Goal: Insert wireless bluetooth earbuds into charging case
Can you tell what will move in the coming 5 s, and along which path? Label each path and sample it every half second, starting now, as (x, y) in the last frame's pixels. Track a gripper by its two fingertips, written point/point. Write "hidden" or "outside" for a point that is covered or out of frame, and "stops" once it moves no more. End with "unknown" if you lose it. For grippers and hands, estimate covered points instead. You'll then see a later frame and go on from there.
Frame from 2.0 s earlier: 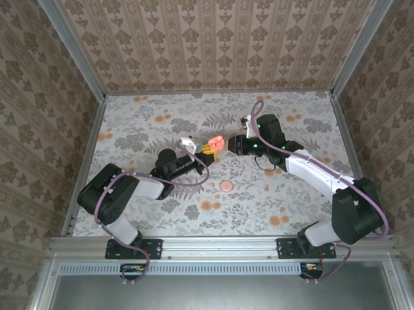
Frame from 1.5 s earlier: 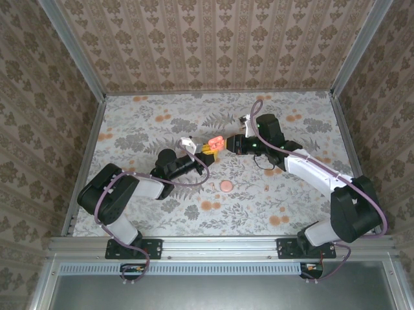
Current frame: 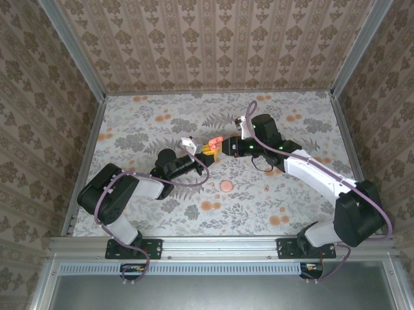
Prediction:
coral rectangular charging case: (216, 143) (216, 144) (217, 144) (217, 145) (217, 145) (217, 145) (219, 147) (221, 151) (224, 153) (223, 152) (218, 150)
coral earbud: (219, 144) (220, 145) (220, 145) (220, 145) hidden hidden (222, 147) (225, 151) (228, 154) hidden hidden
robot's left gripper: (217, 148)/(219, 150) (218, 149)/(220, 152) (218, 149)/(220, 152) (218, 149)/(220, 152) (218, 150)/(219, 152) (218, 150)/(219, 152) (218, 150)/(220, 152) (222, 155)/(223, 158) (224, 156)/(225, 159) (224, 156)/(225, 159) (217, 149)/(218, 151)
robot's right gripper: (220, 147)/(224, 146) (221, 143)/(224, 143) (220, 144)/(223, 144) (220, 146)/(223, 146) (218, 147)/(221, 147) (216, 146)/(220, 146) (222, 140)/(227, 140) (230, 142)/(238, 140) (226, 146)/(230, 143) (226, 149)/(228, 146) (231, 148)/(234, 145)

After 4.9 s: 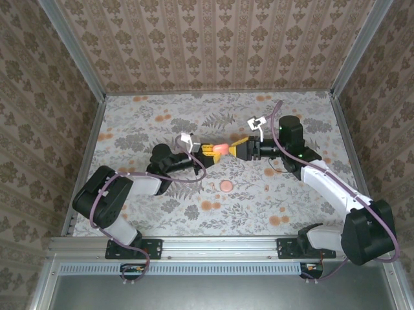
coral rectangular charging case: (221, 149) (208, 152) (189, 164) (186, 168) (183, 172) stops
round pink charging case: (226, 186) (226, 186) (226, 186) (226, 186) (226, 186) (226, 186) (226, 186) (226, 186) (227, 186) (228, 187) (222, 176)
robot's left gripper: (220, 150)/(221, 153) (207, 153)/(209, 154) (189, 165)/(191, 164) (186, 173)/(188, 172) (180, 175)/(184, 173) (173, 179)/(181, 175) (159, 169)/(172, 166) (157, 172)/(170, 168) (157, 172)/(171, 169) (158, 172)/(171, 169) (179, 168)/(191, 172)
robot's right gripper: (230, 149)/(232, 146) (235, 150)/(242, 150) (228, 156)/(236, 156) (224, 158)/(231, 158) (223, 157)/(231, 157) (222, 159)/(232, 158) (222, 172)/(235, 169) (217, 184)/(233, 180) (219, 189)/(234, 185) (222, 190)/(232, 187) (220, 178)/(230, 177)

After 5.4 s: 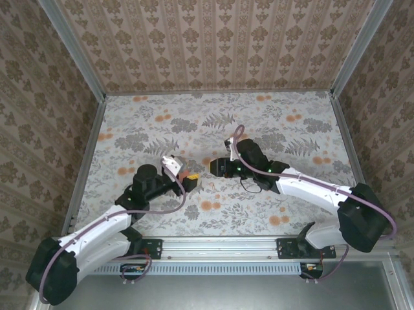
round pink charging case: (215, 165) (208, 162) (202, 160) (205, 160) (208, 160) (211, 161) (214, 162) (214, 163) (215, 164) (215, 165) (216, 167)
robot's left gripper: (189, 163)/(199, 174) (194, 161)/(203, 174) (195, 158)/(204, 170) (201, 160)/(206, 168) (206, 160)/(208, 165) (209, 162)/(211, 165) (215, 162)/(216, 166) (216, 164)/(216, 168) (215, 165)/(215, 169) (215, 165)/(215, 169) (214, 159)/(215, 175)
robot's right gripper: (210, 167)/(217, 166) (199, 160)/(204, 159) (197, 164)/(202, 163) (197, 167)/(202, 165) (201, 166)/(208, 163) (216, 164)/(226, 154) (230, 167)/(238, 153) (228, 172)/(230, 155) (222, 169)/(221, 156) (219, 169)/(217, 161) (220, 169)/(219, 166)

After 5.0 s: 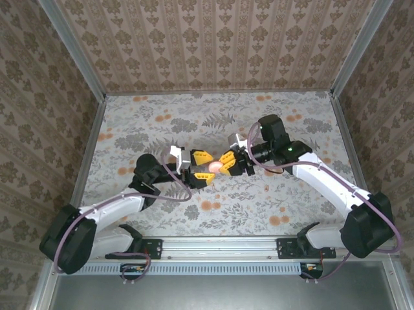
round pink charging case: (216, 167) (216, 175) (216, 182) (213, 181) (211, 181) (211, 180) (212, 179) (212, 177) (205, 173) (193, 168) (186, 166)
robot's left gripper: (214, 159)/(215, 175) (211, 172)/(213, 188) (212, 175)/(213, 190) (212, 177)/(214, 190) (213, 179)/(214, 187) (213, 180)/(214, 185) (214, 178)/(214, 183) (213, 178)/(214, 183) (207, 176)/(208, 180) (195, 168)/(197, 171) (187, 166)/(190, 168)
robot's right gripper: (220, 169)/(219, 166) (225, 176)/(225, 172) (220, 185)/(219, 181) (215, 184)/(214, 180) (213, 183)/(212, 179) (213, 185)/(211, 173) (214, 182)/(213, 168) (218, 173)/(217, 159) (217, 171)/(217, 157) (220, 155)/(227, 149) (212, 173)/(222, 170)

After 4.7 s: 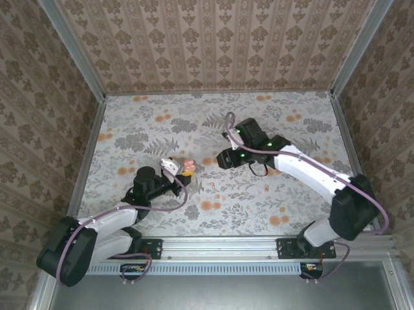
round pink charging case: (189, 167) (184, 165) (181, 164) (180, 165) (180, 166) (183, 168) (188, 165) (195, 166) (203, 165) stops
pale pink earbud: (212, 186) (212, 186) (212, 186) (212, 186) hidden hidden hidden hidden (207, 161) (205, 163) (203, 163)
robot's left gripper: (191, 168)/(193, 170) (185, 164)/(188, 167) (182, 167)/(185, 169) (182, 166)/(185, 169) (181, 168)/(184, 170) (184, 171)/(187, 174) (191, 167)/(193, 169) (199, 169)/(201, 171) (207, 167)/(208, 170) stops
robot's right gripper: (218, 162)/(226, 159) (210, 177)/(219, 174) (205, 184)/(214, 181) (209, 186)/(216, 183) (212, 185)/(215, 184) (214, 181)/(217, 180) (218, 173)/(221, 172) (214, 163)/(217, 162) (209, 160)/(211, 159) (205, 163)/(207, 161) (203, 160)/(204, 158)

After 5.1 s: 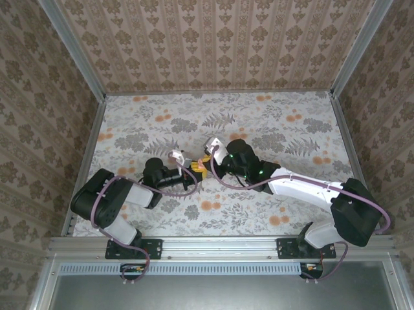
robot's right gripper: (203, 160)/(204, 158) (201, 162)/(203, 160) (198, 167)/(203, 158) (208, 159)/(213, 151) (207, 166)/(210, 162) (206, 169)/(209, 167) (203, 169)/(205, 167) (213, 167)/(216, 165) (256, 169)/(263, 170) (255, 180)/(263, 181) (257, 184)/(266, 185)

